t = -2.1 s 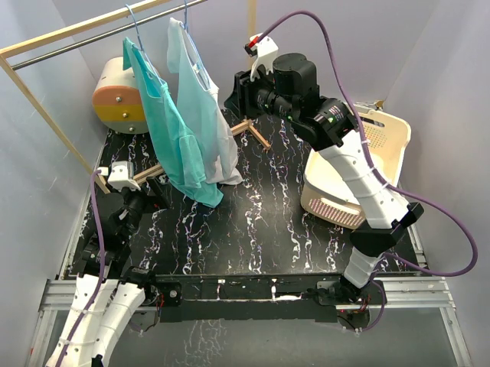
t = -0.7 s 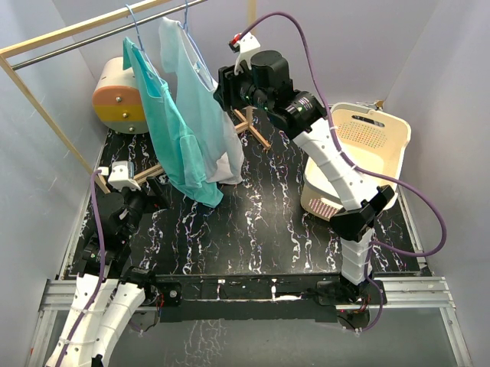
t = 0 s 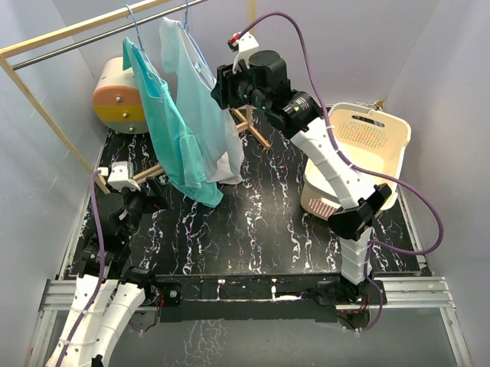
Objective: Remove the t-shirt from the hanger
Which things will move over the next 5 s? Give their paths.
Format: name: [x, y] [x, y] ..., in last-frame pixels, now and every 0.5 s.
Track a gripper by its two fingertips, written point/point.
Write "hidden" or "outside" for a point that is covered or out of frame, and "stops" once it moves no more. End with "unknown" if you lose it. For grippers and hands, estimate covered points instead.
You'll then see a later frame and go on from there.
white t-shirt: [204, 112] [204, 107] [218, 103] [228, 98] [248, 117] [280, 180] [269, 210] [259, 209] [253, 209] stops
teal t-shirt: [171, 133] [171, 133] [171, 133] [171, 133] [171, 133] [171, 133] [166, 126] [162, 122] stops
blue wire hanger: [193, 52] [193, 51] [206, 49] [219, 40] [237, 59] [260, 124] [246, 161] [233, 160] stops
robot's left gripper: [144, 185]/[169, 183] [144, 185]/[169, 183] [144, 185]/[169, 183] [144, 185]/[168, 183] [145, 183]/[171, 183] [180, 113]/[198, 134] [212, 117]/[208, 141] [215, 134]/[211, 156] [220, 148]/[219, 150] stops
robot's right gripper: [213, 93]/[225, 88] [220, 95]/[222, 95] [230, 68]/[232, 68] [244, 68]/[246, 68] [268, 92]/[270, 91] [311, 164]/[312, 162] [298, 192]/[299, 191] [286, 185]/[287, 184] [282, 183]/[282, 181] [294, 194]/[301, 182] [314, 192]/[316, 191]

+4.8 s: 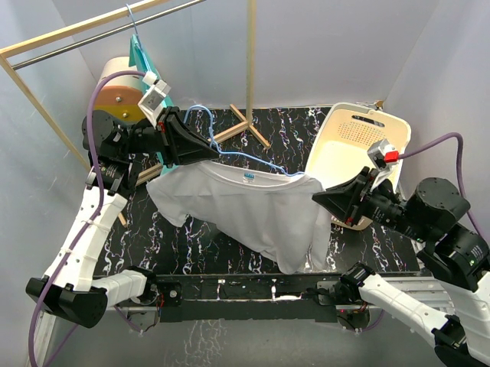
white t-shirt: [251, 211] [249, 210] [222, 222] [220, 225] [220, 226] [226, 227] [234, 231] stops
teal t-shirt: [159, 122] [159, 122] [161, 122] [167, 127] [167, 127] [165, 127] [169, 130] stops
blue wire hanger: [229, 160] [234, 155] [234, 163] [230, 177] [230, 179] [253, 174] [291, 157] [244, 90] [222, 49] [204, 43] [204, 44]
robot's left gripper: [219, 150]/[219, 152] [220, 145]/[220, 146] [222, 153]/[222, 155] [219, 168]/[218, 170] [218, 170]/[218, 171] [221, 157]/[221, 165] [196, 143]/[206, 152] [145, 176]/[161, 181] [139, 197]/[154, 197] stops
robot's right gripper: [311, 194]/[312, 193] [323, 196]/[324, 195] [319, 204]/[326, 194] [276, 182]/[283, 171] [268, 185]/[271, 178] [283, 190]/[284, 189] [316, 183]/[317, 182] [261, 110]/[263, 109] [240, 65]/[242, 64] [219, 68]/[220, 67] [229, 113]/[250, 103]

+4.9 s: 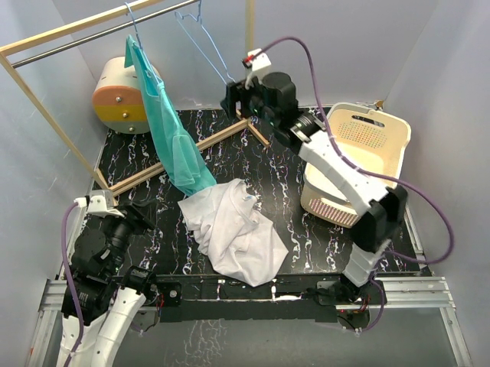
white t-shirt: [234, 232] [234, 232] [234, 232] [228, 232] [258, 180] [315, 116] [329, 143] [342, 174] stops
robot's right gripper: [222, 101]/[242, 93] [231, 193]/[252, 179] [222, 233]/[242, 219] [227, 228]/[230, 227] [254, 184]/[256, 183] [338, 85]/[341, 86] [343, 132]/[350, 134] [328, 134]/[337, 135] [252, 168]/[254, 166] [203, 157]/[208, 147] [177, 113]/[192, 106]

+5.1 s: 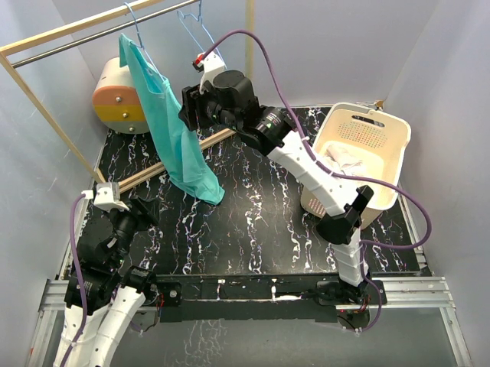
teal t-shirt: [172, 129] [173, 128] [174, 125] [191, 129] [197, 133] [187, 131] [180, 121] [177, 115] [173, 101] [210, 138] [251, 211]
blue wire hanger: [148, 64] [149, 63] [153, 62] [163, 54] [166, 57] [157, 61] [160, 58] [163, 53] [164, 41] [199, 81] [228, 171]
robot's left gripper: [141, 199]/[158, 197] [141, 199]/[157, 197] [139, 199]/[156, 197] [139, 199]/[156, 197] [139, 199]/[156, 197] [139, 199]/[157, 197] [139, 199]/[156, 197] [139, 200]/[157, 197] [139, 200]/[157, 197] [142, 196]/[166, 195] [189, 162]/[203, 183]
robot's right gripper: [179, 115]/[195, 108] [182, 111]/[193, 106] [183, 107]/[185, 107] [190, 79]/[192, 78] [189, 78]/[197, 75] [178, 89]/[199, 79] [190, 95]/[192, 95] [188, 90]/[190, 89] [184, 80]/[186, 79] [235, 123]/[236, 122] [275, 205]/[276, 204]

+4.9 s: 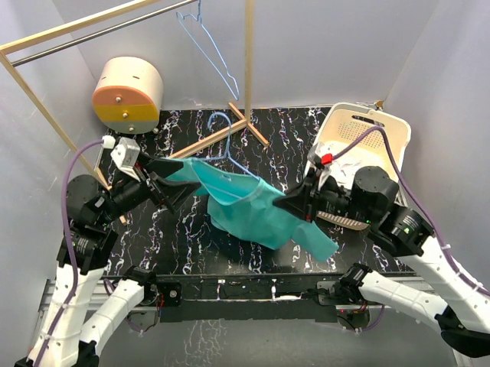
teal t-shirt: [252, 209] [248, 224] [241, 226] [234, 226] [233, 228] [241, 229] [249, 226] [230, 231] [214, 235] [215, 232] [227, 237]
blue wire hanger: [228, 168] [226, 187] [214, 195] [206, 197] [205, 198] [207, 196] [215, 194] [211, 197] [207, 200] [210, 197] [230, 200]
robot's left gripper: [184, 163]/[201, 181] [214, 169]/[214, 191] [218, 174]/[215, 189] [217, 182]/[217, 184] [215, 182]/[215, 183] [214, 178]/[214, 180] [211, 181]/[211, 183] [213, 175]/[213, 176] [216, 185]/[216, 187] [217, 183]/[217, 185] [210, 163]/[217, 171]
robot's right gripper: [273, 200]/[274, 198] [277, 220]/[278, 218] [265, 215]/[266, 213] [262, 217]/[263, 212] [289, 227]/[291, 225] [309, 220]/[310, 219] [341, 206]/[342, 206] [303, 219]/[313, 213] [281, 211]/[290, 196] [267, 213]/[269, 208] [281, 213]/[282, 211]

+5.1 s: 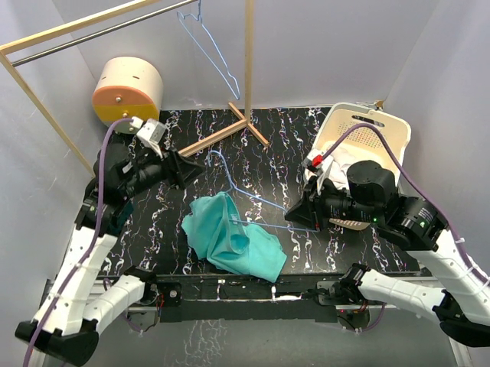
teal t-shirt: [231, 239] [234, 213] [240, 217] [244, 222] [244, 224] [243, 222] [242, 222] [242, 220] [238, 219] stops
blue wire hanger: [237, 201] [263, 166] [238, 179] [254, 188] [245, 191] [237, 185] [233, 181] [239, 183] [261, 175] [231, 120] [199, 66]
robot's left gripper: [195, 162]/[206, 167] [169, 178]/[183, 181] [168, 188]/[182, 189] [182, 189]/[197, 193] [201, 187]/[212, 191] [203, 185]/[212, 190] [207, 187]/[211, 189] [200, 184]/[201, 184] [186, 182]/[189, 182] [177, 188]/[189, 189] [169, 190]/[181, 191]
robot's right gripper: [285, 215]/[286, 214] [302, 191]/[303, 190] [277, 201]/[278, 200] [296, 208]/[297, 207] [285, 207]/[286, 206] [274, 201]/[276, 200] [272, 197]/[273, 196] [278, 200]/[279, 199] [299, 199]/[301, 198] [268, 148]/[270, 146] [222, 96]/[224, 95]

